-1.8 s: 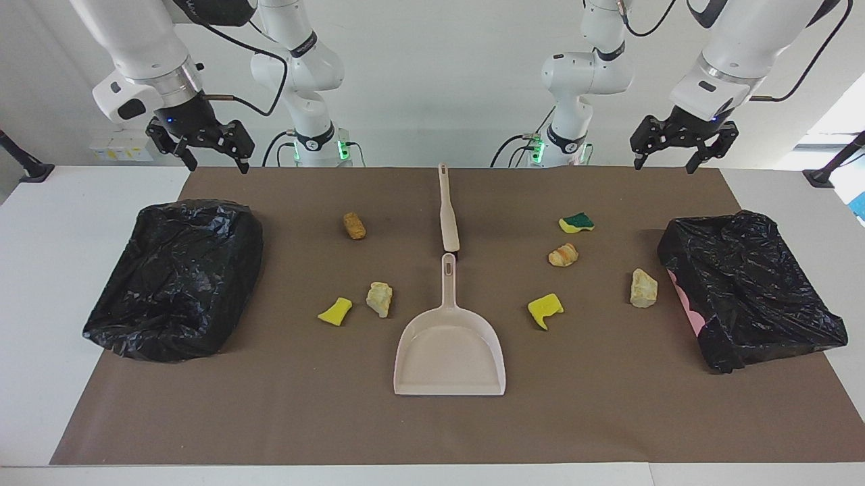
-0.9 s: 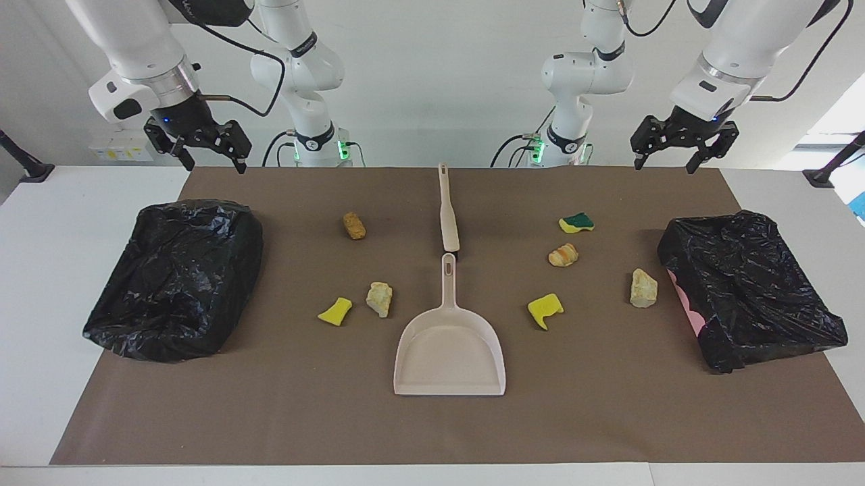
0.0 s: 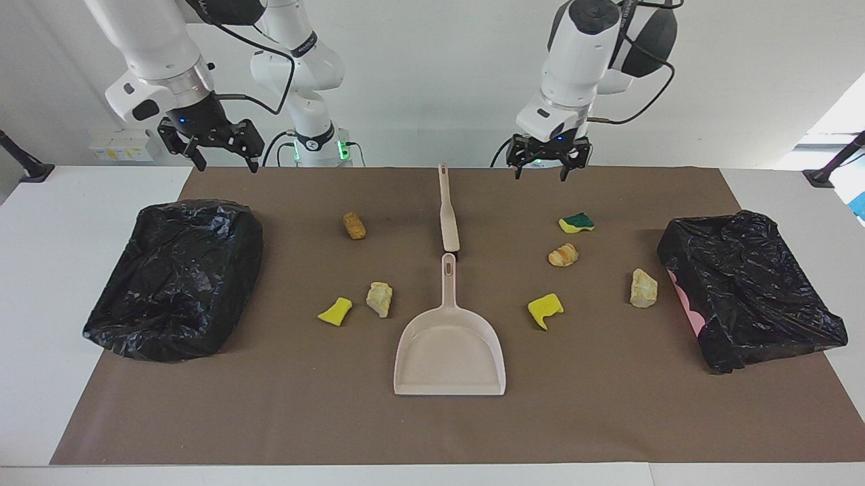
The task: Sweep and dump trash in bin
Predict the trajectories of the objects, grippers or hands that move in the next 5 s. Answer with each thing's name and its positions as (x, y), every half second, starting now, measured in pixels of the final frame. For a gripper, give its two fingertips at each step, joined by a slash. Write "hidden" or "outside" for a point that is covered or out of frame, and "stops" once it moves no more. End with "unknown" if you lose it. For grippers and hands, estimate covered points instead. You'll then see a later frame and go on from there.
beige dustpan: (449, 343) (449, 343) (449, 343) (449, 343) (449, 343) (448, 341) (446, 341) (441, 329) (437, 310) (428, 284) (422, 266)
beige hand brush: (447, 213) (447, 213) (447, 213) (447, 213) hidden (518, 221) (568, 237) (629, 254) (650, 258) (631, 256) (589, 246)
pale beige chunk: (643, 288) (643, 288) (643, 288) (643, 288) (643, 288) (643, 288) (643, 288) (643, 288) (643, 288) (622, 286) (578, 280)
robot's left gripper: (505, 176)/(545, 177) (451, 174)/(487, 176) (432, 179)/(464, 181) (432, 188)/(458, 189) (442, 187)/(451, 187) (470, 178)/(479, 178) (551, 203)/(561, 202) (624, 223)/(635, 221) (635, 224)/(645, 221) (596, 222)/(606, 220) (570, 200)/(580, 199)
robot's right gripper: (211, 169)/(260, 170) (262, 204)/(308, 204) (332, 247)/(375, 245) (383, 277)/(423, 276) (422, 292)/(460, 292) (434, 294)/(452, 295) (436, 294)/(449, 293) (411, 276)/(424, 271) (385, 263)/(394, 253) (374, 257)/(377, 245) (378, 264)/(379, 253)

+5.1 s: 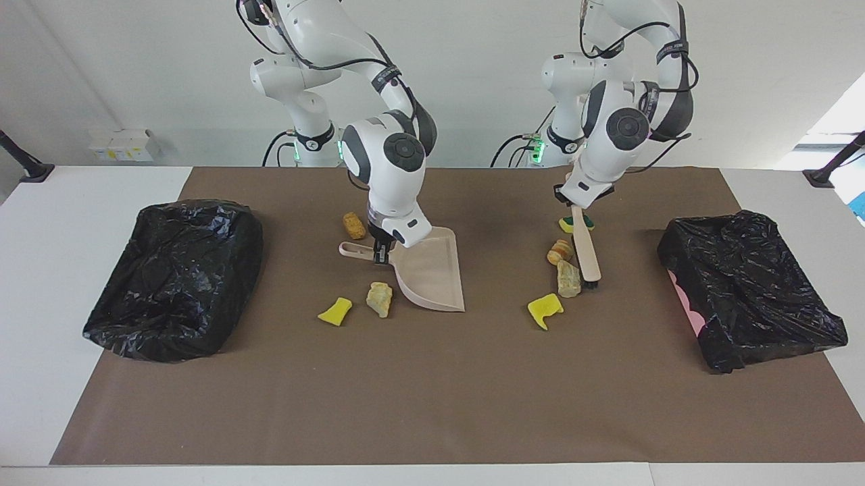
beige hand brush: (584, 242) (598, 214) (585, 214) (570, 216) (556, 227) (532, 237) (493, 230) (472, 224) (529, 256) (574, 282) (576, 289)
green and yellow sponge piece: (577, 223) (577, 223) (574, 229) (570, 236) (549, 249) (513, 260) (463, 254) (440, 250) stops
orange striped bread piece: (560, 252) (560, 252) (559, 252) (558, 252) (537, 264) (508, 280) (494, 285) stops
pale beige chunk: (569, 278) (569, 278) (569, 278) (569, 278) (560, 285) (549, 293) (549, 292) stops
robot's left gripper: (573, 188)/(582, 186) (574, 169)/(582, 164) (549, 171)/(555, 165) (535, 197)/(540, 191) (536, 209)/(543, 206) (518, 210)/(526, 210) (484, 202)/(493, 203) (468, 193)/(477, 194) (539, 228)/(549, 229) (596, 255)/(607, 257) (576, 252)/(585, 255)

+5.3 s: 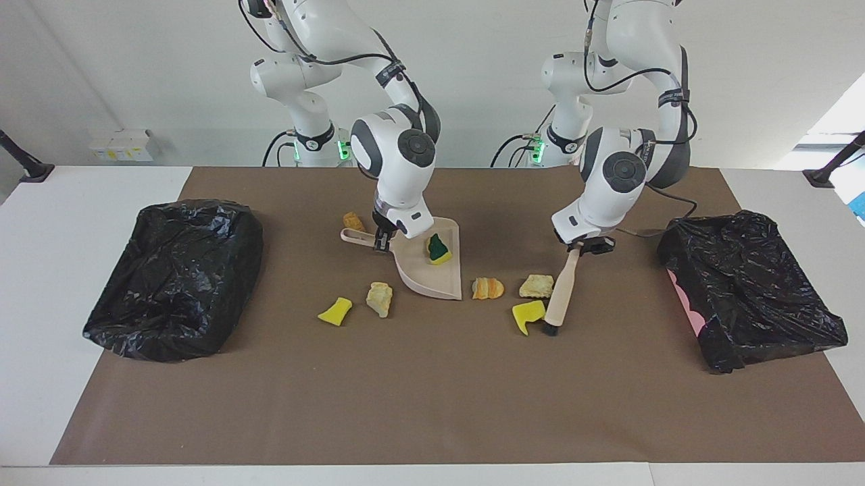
beige dustpan: (420, 255) (421, 255) (422, 254) (423, 254) (423, 254) (412, 255) (365, 254) (312, 240) (255, 236) (176, 236) (140, 242)
beige hand brush: (562, 286) (528, 269) (494, 251) (476, 238) (487, 235) (490, 227) (485, 204) (472, 191) stops
green and yellow sponge piece: (437, 250) (433, 247) (430, 244) (427, 242) (427, 242) (416, 242) (368, 239) (317, 226) (262, 222) (184, 223) (149, 227)
orange striped bread piece: (488, 288) (471, 276) (454, 264) (442, 257) (443, 258) (433, 258) (389, 254) (338, 240) (282, 236) (204, 237) (172, 245)
pale beige chunk: (537, 286) (504, 266) (471, 246) (449, 233) (450, 234) (438, 233) (390, 226) (341, 211) (288, 207) (213, 211) (182, 220)
yellow notched sponge piece: (527, 315) (496, 301) (464, 287) (444, 278) (447, 279) (437, 280) (392, 279) (338, 267) (278, 262) (198, 260) (166, 269)
robot's left gripper: (552, 244)/(561, 248) (511, 220)/(519, 224) (479, 204)/(488, 208) (474, 203)/(483, 205) (480, 199)/(489, 199) (486, 190)/(495, 190) (473, 172)/(482, 171) (459, 163)/(467, 162) (456, 164)/(465, 163) (446, 164)/(477, 167) (475, 210)/(510, 213)
robot's right gripper: (378, 250)/(380, 239) (381, 248)/(384, 238) (381, 248)/(383, 238) (381, 248)/(383, 238) (381, 248)/(383, 238) (376, 255)/(378, 244) (317, 259)/(318, 247) (252, 245)/(254, 232) (187, 239)/(191, 226) (108, 236)/(113, 224) (63, 234)/(68, 222)

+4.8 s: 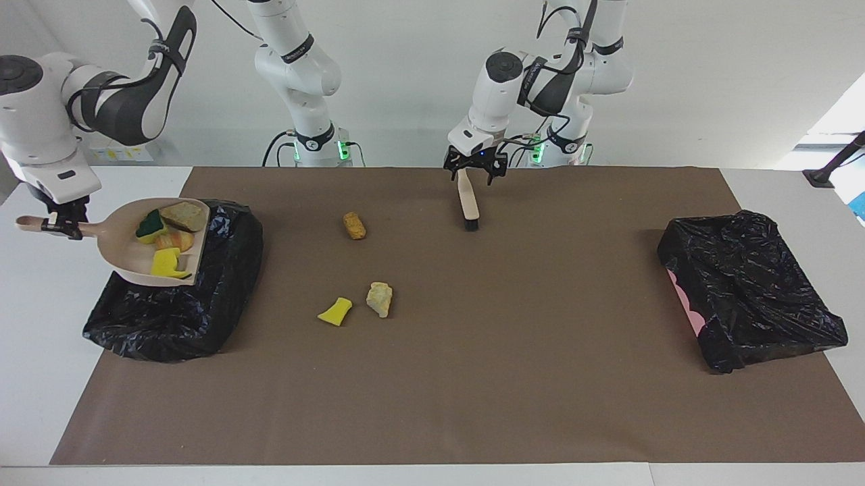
beige dustpan: (142, 240) (138, 244) (124, 234) (119, 226) (108, 216) (113, 217) (78, 204) (103, 211) (207, 227) (291, 243) (359, 262)
green and yellow sponge piece: (151, 227) (147, 228) (139, 218) (145, 211) (139, 204) (151, 205) (175, 227) stops
orange striped bread piece: (174, 242) (169, 249) (160, 241) (161, 234) (201, 243) (216, 246) (218, 246) (218, 246) hidden hidden (218, 246)
pale beige chunk: (182, 216) (181, 224) (173, 216) (177, 208) (184, 239) (190, 250) stops
yellow notched sponge piece: (168, 263) (165, 275) (158, 267) (158, 259) (166, 270) (156, 275) stops
robot's left gripper: (454, 179)/(487, 183) (508, 236)/(546, 238) (605, 225)/(651, 230) (648, 171)/(698, 179) (648, 156)/(698, 165) stops
robot's right gripper: (78, 237)/(83, 225) (69, 235)/(75, 222) (50, 215)/(57, 202) (55, 205)/(62, 192) (34, 186)/(42, 174) (48, 192)/(56, 179) outside/(7, 156) (53, 187)/(62, 176) (149, 211)/(155, 200) (246, 227)/(254, 216) (329, 230)/(338, 223)

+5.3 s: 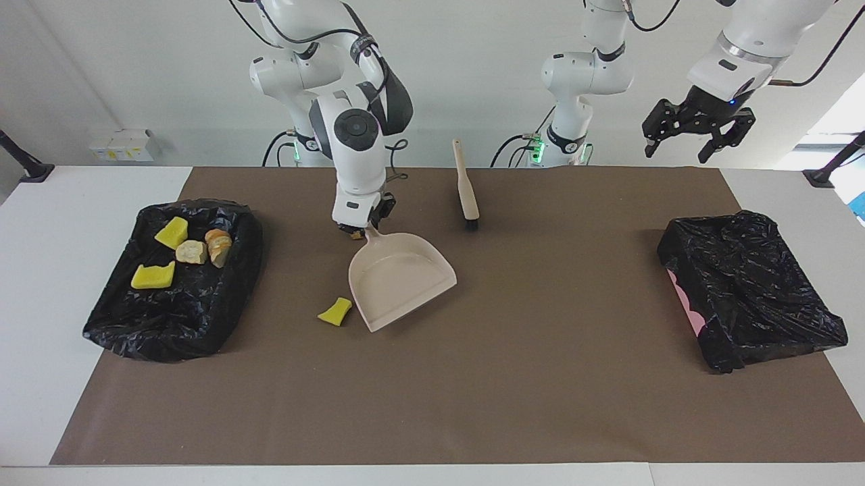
beige dustpan: (396, 274) (432, 285) (454, 311) (457, 313) (457, 313) (457, 313) (457, 313) (457, 313) (457, 313) (461, 315) (472, 317)
robot's left gripper: (652, 154)/(702, 159) (652, 154)/(702, 159) (652, 154)/(702, 159) (652, 154)/(701, 159) (639, 163)/(689, 169) (560, 203)/(606, 211) (486, 229)/(527, 236) (448, 255)/(485, 259) (445, 269)/(472, 270) (453, 272)/(465, 272) (480, 268)/(492, 271)
robot's right gripper: (361, 233)/(372, 227) (412, 239)/(425, 236) (445, 265)/(457, 264) (436, 260)/(471, 259) (407, 215)/(445, 214) (427, 183)/(463, 180) (442, 174)/(472, 170) (449, 175)/(474, 171) (451, 169)/(472, 166) (456, 169)/(464, 169) (452, 169)/(460, 168)

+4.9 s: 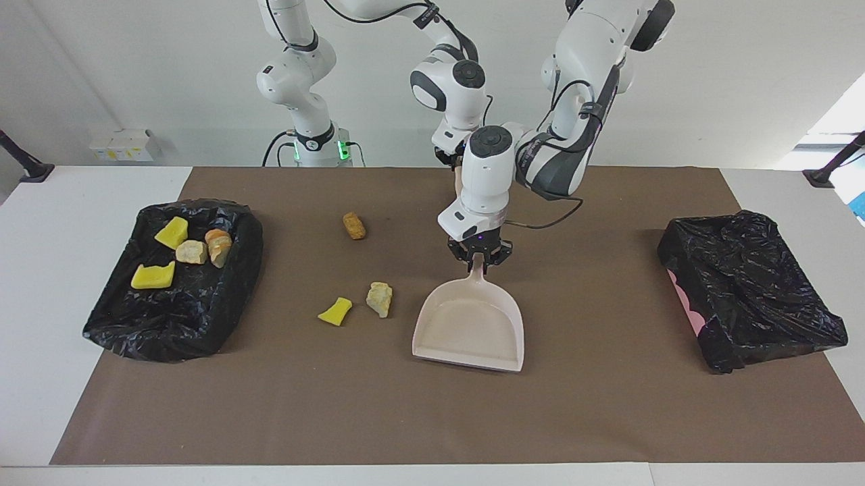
beige dustpan: (470, 319) (480, 308) (484, 300) (491, 271) (487, 265) stops
beige hand brush: (462, 186) (433, 193) (412, 201) (347, 200) (352, 209) (370, 225) (395, 241) (391, 248) (359, 259) (309, 284) (289, 300)
brown oblong nugget: (354, 225) (354, 225) (354, 225) (354, 225) (364, 232) (382, 243) (414, 260) (430, 266) stops
robot's left gripper: (473, 270)/(485, 272) (509, 262)/(519, 269) (529, 259)/(536, 269) (533, 247)/(537, 257) (525, 246)/(527, 256) (524, 247)/(526, 257) (523, 247)/(526, 256) stops
robot's right gripper: (454, 169)/(462, 168) (427, 165)/(436, 166) (383, 188)/(392, 190) (351, 168)/(360, 171) (351, 173)/(359, 176) (377, 194)/(385, 197) (407, 214)/(415, 216) (401, 210)/(410, 212) (337, 228)/(347, 228) (271, 260)/(281, 258) (293, 270)/(303, 267)

